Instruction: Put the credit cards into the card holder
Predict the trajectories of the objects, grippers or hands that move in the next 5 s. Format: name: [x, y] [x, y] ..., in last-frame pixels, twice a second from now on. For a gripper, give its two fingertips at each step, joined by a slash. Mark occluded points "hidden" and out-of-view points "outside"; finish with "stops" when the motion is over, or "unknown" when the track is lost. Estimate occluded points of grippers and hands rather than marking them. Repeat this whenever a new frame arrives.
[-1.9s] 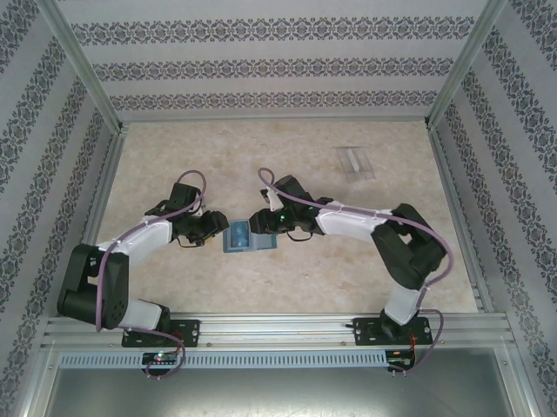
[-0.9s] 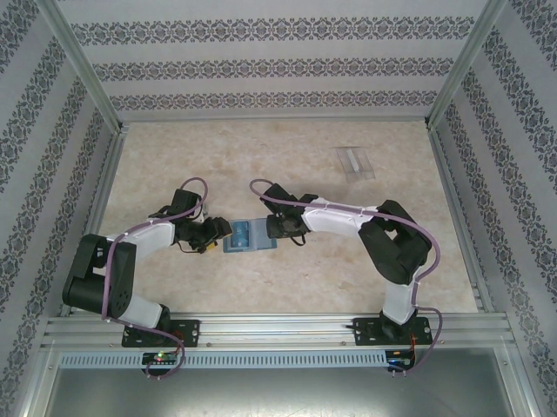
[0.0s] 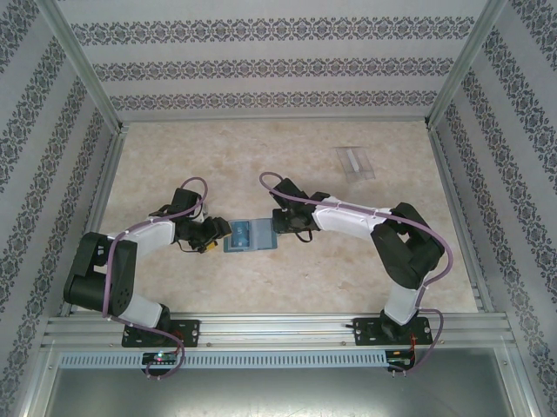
robot's left gripper: [218, 243]/[231, 234] [219, 243]/[230, 234] [231, 222]/[239, 215] [246, 224]/[254, 216] [248, 224]/[256, 216] [250, 221]/[258, 218] [252, 226]/[260, 224] [258, 228]/[264, 227] [257, 226]/[267, 225] [261, 227]/[264, 227] [262, 229]/[263, 229]
robot's right gripper: [279, 225]/[285, 224] [278, 229]/[278, 229] [274, 230]/[274, 230] [269, 230]/[269, 230] [268, 225]/[272, 226] [281, 220]/[290, 223] [282, 217]/[290, 220] [280, 218]/[288, 221] [280, 220]/[287, 223] [280, 221]/[287, 224] [268, 214]/[275, 218]

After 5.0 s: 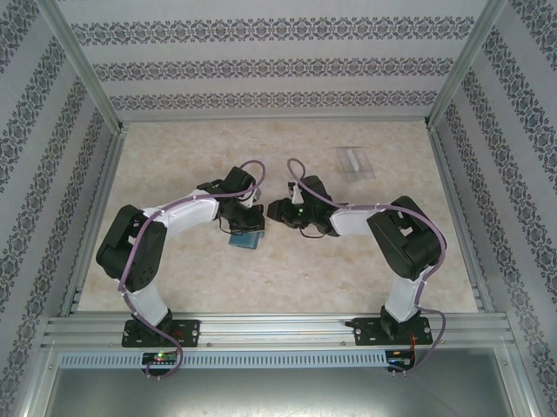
robot's left gripper: [262, 229]/[263, 229] [262, 229]/[263, 229] [263, 229]/[263, 229] [257, 222]/[258, 222] [250, 229]/[251, 229] [248, 230]/[249, 230] stops
robot's right gripper: [267, 213]/[274, 217] [259, 214]/[264, 218] [256, 215]/[258, 217] [259, 218]/[259, 218] [262, 222]/[262, 222] [263, 223]/[263, 223] [263, 223]/[263, 223] [264, 224]/[264, 224] [264, 224]/[264, 224] [264, 224]/[264, 224] [265, 212]/[269, 214]

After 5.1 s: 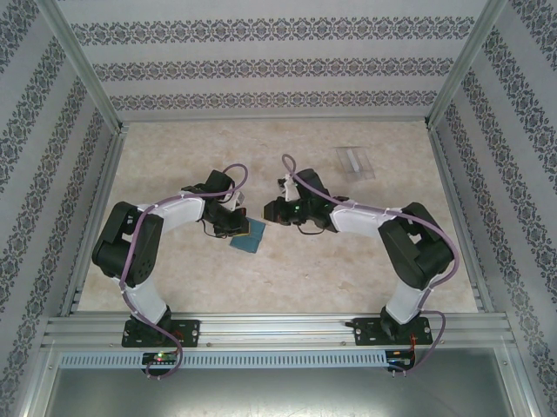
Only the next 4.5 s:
robot's left gripper: [247, 233]/[248, 233] [247, 233]/[248, 233] [247, 233]/[248, 233] [248, 233]/[248, 233] [250, 231]/[252, 230] [239, 217]/[247, 213] [189, 199]/[217, 190] [170, 204]/[202, 205] [166, 204]/[197, 205] [161, 196]/[191, 196]
robot's right gripper: [263, 215]/[264, 216] [254, 235]/[254, 235] [252, 234]/[252, 234] [253, 234]/[253, 234] [262, 226]/[262, 226] [261, 224]/[261, 224] [266, 198]/[283, 194] [342, 207]/[374, 203] [367, 201]/[398, 203] [365, 188]/[395, 191]

